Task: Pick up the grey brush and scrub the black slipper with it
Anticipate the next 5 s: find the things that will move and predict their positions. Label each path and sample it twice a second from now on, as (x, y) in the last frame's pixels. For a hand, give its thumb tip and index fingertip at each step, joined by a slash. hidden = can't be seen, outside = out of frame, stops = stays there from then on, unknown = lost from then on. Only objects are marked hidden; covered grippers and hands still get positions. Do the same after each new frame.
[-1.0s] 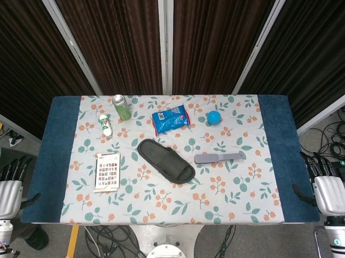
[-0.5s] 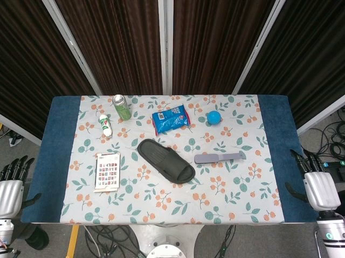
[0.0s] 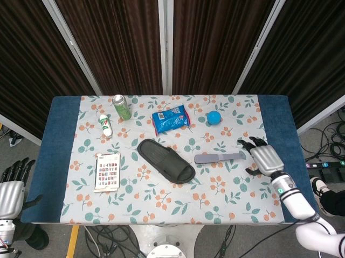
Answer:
grey brush: (220, 157) (220, 157) (220, 157) (220, 157) (218, 157) (217, 156) (221, 151) (222, 151) (222, 151) (218, 154) (203, 156)
left robot hand: (42, 196)/(35, 160) (42, 196)/(35, 161) (41, 197)/(34, 161) (39, 197)/(31, 162) (38, 198)/(30, 162) (39, 196)/(31, 161) (78, 177)/(83, 143) (121, 162)/(138, 135) (137, 163)/(156, 140) (142, 163)/(160, 144) (143, 163)/(160, 145)
right robot hand: (246, 169)/(238, 141) (235, 166)/(229, 148) (229, 166)/(225, 152) (225, 168)/(222, 154) (220, 166)/(219, 153) (218, 160)/(218, 152) (225, 156)/(223, 148) (227, 156)/(223, 147) (228, 156)/(224, 147) (224, 159)/(220, 150) (210, 159)/(205, 151)

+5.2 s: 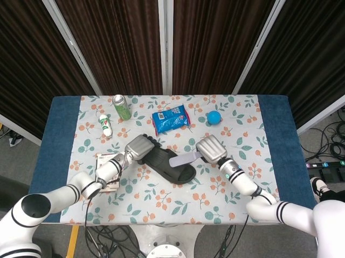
grey brush: (195, 155) (188, 159) (195, 164) (187, 157) (192, 162) (193, 160) (202, 159) (219, 152) (220, 155) stops
left robot hand: (143, 163)/(161, 146) (142, 164)/(160, 146) (140, 164)/(157, 146) (140, 163)/(158, 144) (139, 163)/(157, 144) (139, 163)/(157, 144) (139, 162)/(158, 142) (135, 158)/(154, 134) (122, 151)/(136, 123) (114, 153)/(126, 124) (66, 166)/(66, 132)
right robot hand: (202, 159)/(197, 150) (195, 162)/(189, 154) (201, 167)/(196, 159) (193, 160)/(188, 152) (198, 164)/(193, 156) (199, 163)/(194, 155) (208, 162)/(203, 154) (225, 156)/(221, 148) (225, 159)/(220, 149) (228, 165)/(217, 139) (270, 163)/(268, 131)

